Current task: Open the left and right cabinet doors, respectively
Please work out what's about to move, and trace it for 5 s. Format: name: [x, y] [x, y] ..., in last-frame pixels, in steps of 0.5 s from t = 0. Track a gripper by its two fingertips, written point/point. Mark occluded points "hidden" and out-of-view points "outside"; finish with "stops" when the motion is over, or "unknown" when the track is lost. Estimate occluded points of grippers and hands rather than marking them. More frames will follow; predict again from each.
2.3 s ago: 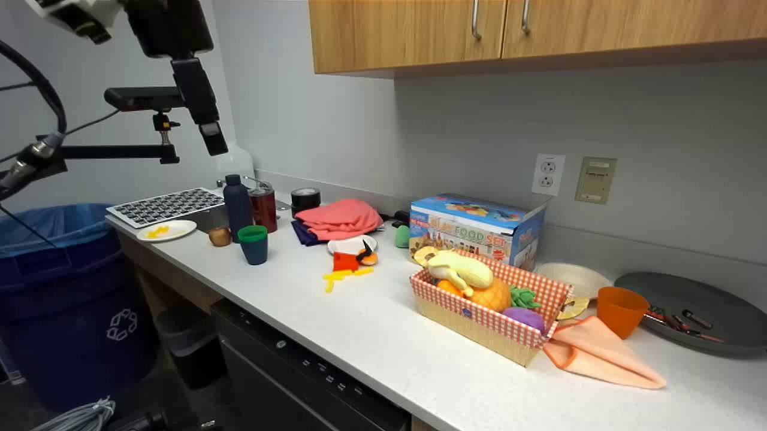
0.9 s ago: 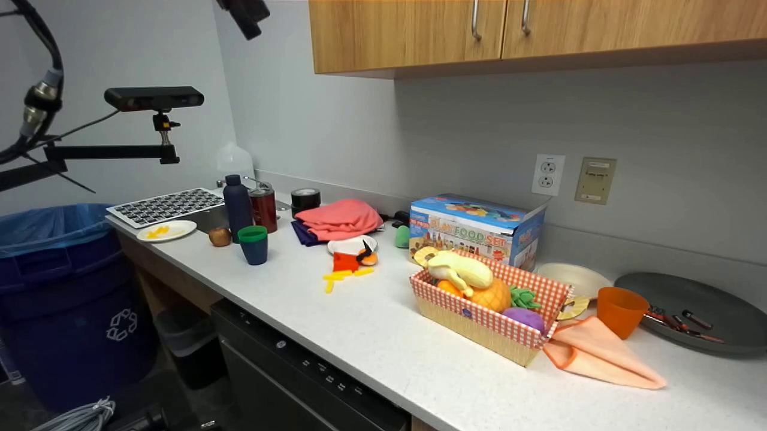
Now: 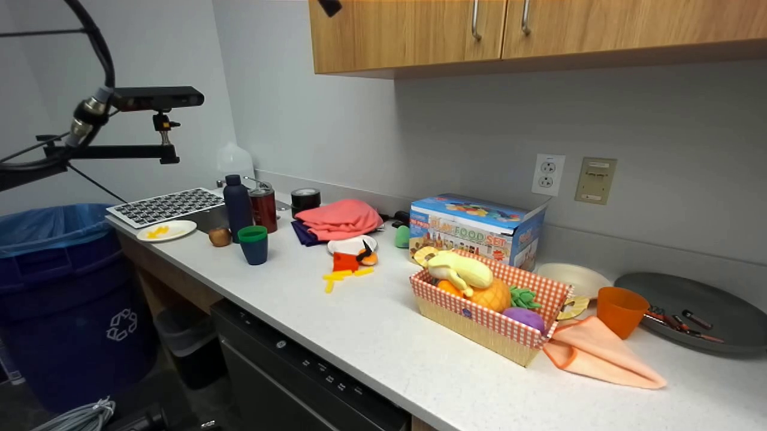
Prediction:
black robot gripper: [333, 14]/[337, 6] [388, 7]/[394, 0] outside [508, 10]/[532, 2] [513, 7]/[533, 3] [523, 3]/[534, 4] outside outside outside outside outside

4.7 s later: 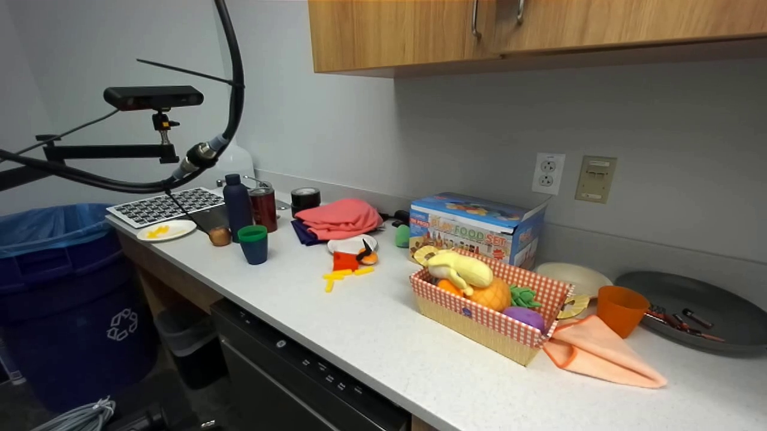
wooden cabinet door with metal handle: [626, 23] [625, 23] [624, 22] [625, 19] [627, 17] [633, 12] [637, 10] [640, 10] [637, 12] [630, 17] [625, 22]

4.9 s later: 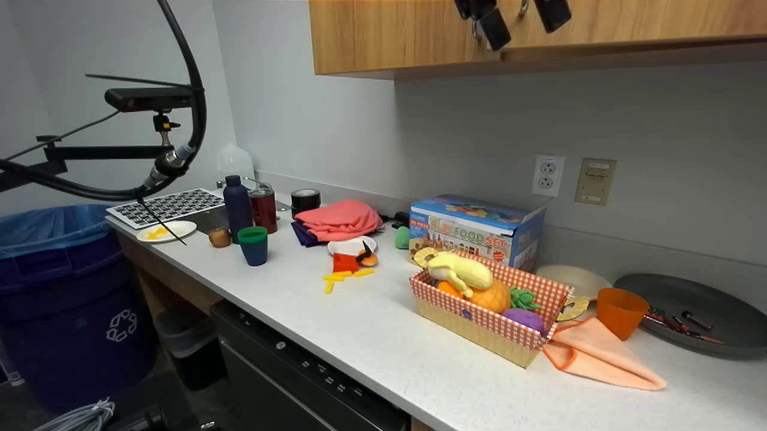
black robot gripper: [501, 46]/[560, 26] [496, 48]/[559, 17] [486, 40]/[543, 12] [475, 32]/[527, 7] [468, 24]/[514, 2] [490, 15]/[523, 3] [512, 7]/[531, 3] [523, 2]/[527, 0] outside outside outside

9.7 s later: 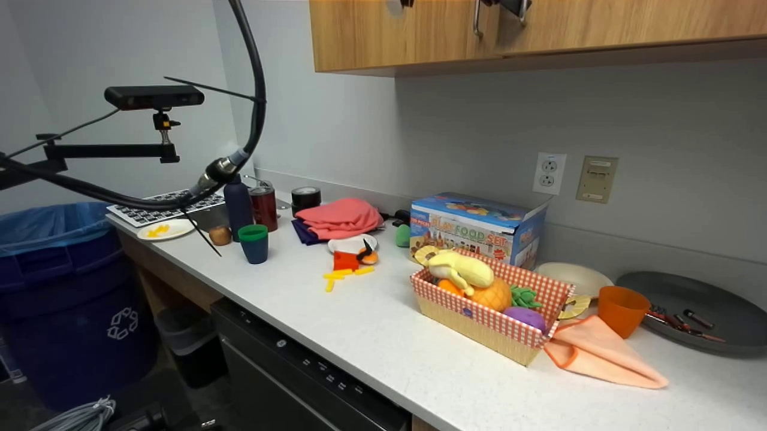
black robot gripper: [519, 13]/[530, 5] [518, 16]/[526, 7] [516, 19]/[522, 10] [515, 20]/[519, 11] [508, 15]/[518, 7] [497, 8]/[519, 1] outside [501, 17]/[520, 4] [501, 17]/[520, 4] outside outside

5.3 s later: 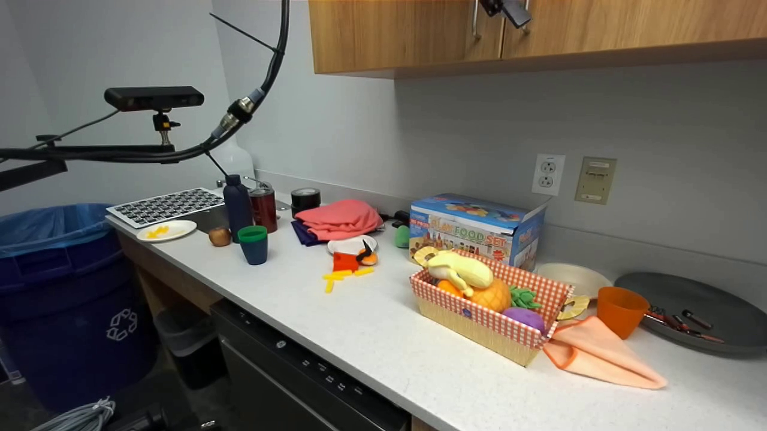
black robot gripper: [523, 25]/[529, 17] [506, 33]/[514, 26] [499, 25]/[506, 18] outside [490, 31]/[532, 1] [491, 20]/[509, 0] outside outside outside outside outside

